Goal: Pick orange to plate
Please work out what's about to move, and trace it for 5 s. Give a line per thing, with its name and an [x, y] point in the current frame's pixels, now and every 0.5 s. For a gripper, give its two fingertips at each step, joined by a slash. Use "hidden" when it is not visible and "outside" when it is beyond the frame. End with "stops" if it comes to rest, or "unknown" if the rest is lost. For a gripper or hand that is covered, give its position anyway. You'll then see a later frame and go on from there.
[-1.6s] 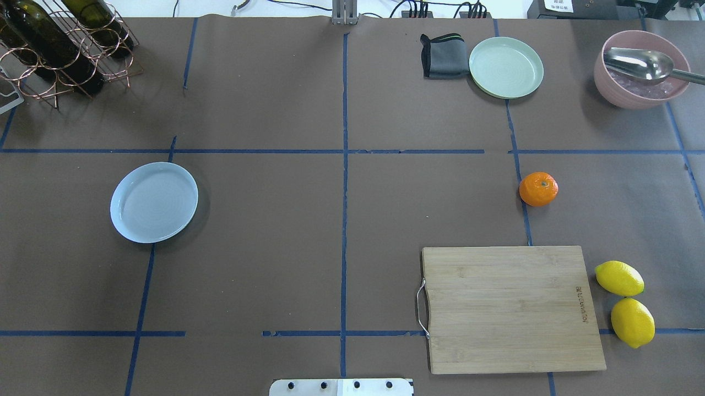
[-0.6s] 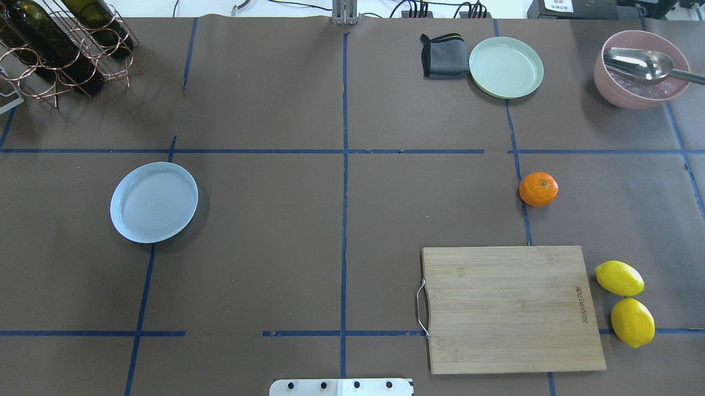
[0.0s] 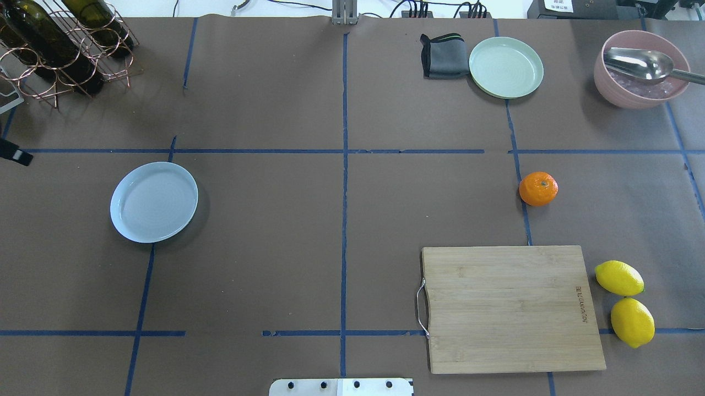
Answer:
light blue plate: [154, 202] [154, 202] [154, 202] [154, 203] [185, 202] [283, 198] [332, 208] [345, 218] stops
robot's left gripper: [26, 168]/[63, 175] [73, 192]/[108, 195] [93, 198]/[125, 202] [104, 201]/[122, 203] [139, 187]/[140, 187] [247, 189]/[248, 189] [294, 212]/[295, 212] [302, 220]/[303, 220] [304, 215]/[313, 214] [294, 210]/[322, 206] [293, 208]/[322, 203]
robot's right gripper: outside outside outside outside outside outside outside outside [679, 183]/outside [590, 171]/[625, 166] [528, 180]/[564, 176]

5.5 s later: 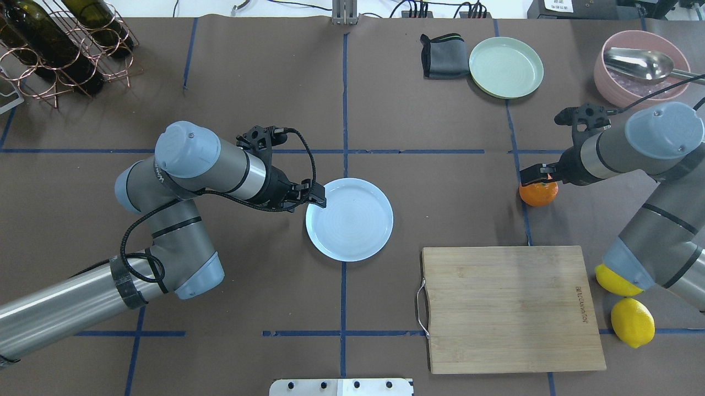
orange: [539, 189] [539, 189] [537, 188] [530, 185] [437, 183] [366, 212] [349, 213] stops
robot's left gripper: [292, 208]/[321, 203] [292, 207]/[321, 203] [291, 207]/[321, 203] [293, 203]/[323, 199] [251, 194]/[280, 189] [224, 192]/[253, 186] [223, 191]/[253, 186] [224, 191]/[253, 186] [225, 192]/[254, 186] [223, 189]/[253, 183] [172, 167]/[201, 163]
robot's right gripper: [524, 181]/[562, 179] [523, 187]/[561, 184] [519, 192]/[556, 189] [509, 187]/[538, 185] [424, 183]/[454, 186] [348, 212]/[379, 217] [333, 210]/[364, 215] [335, 210]/[366, 214] [333, 213]/[371, 218] [339, 207]/[380, 212] [441, 190]/[484, 191]

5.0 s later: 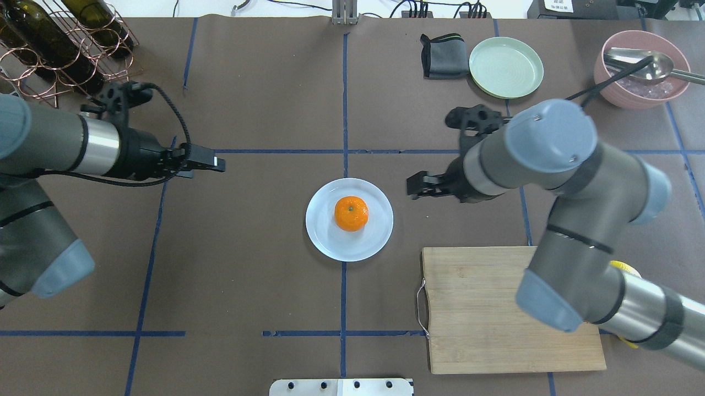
robot's left gripper: [179, 168]/[208, 164] [62, 138]/[90, 147] outside outside outside outside outside outside outside outside outside
robot's right gripper: [430, 192]/[473, 194] [590, 163]/[632, 155] outside outside outside outside outside outside outside outside outside

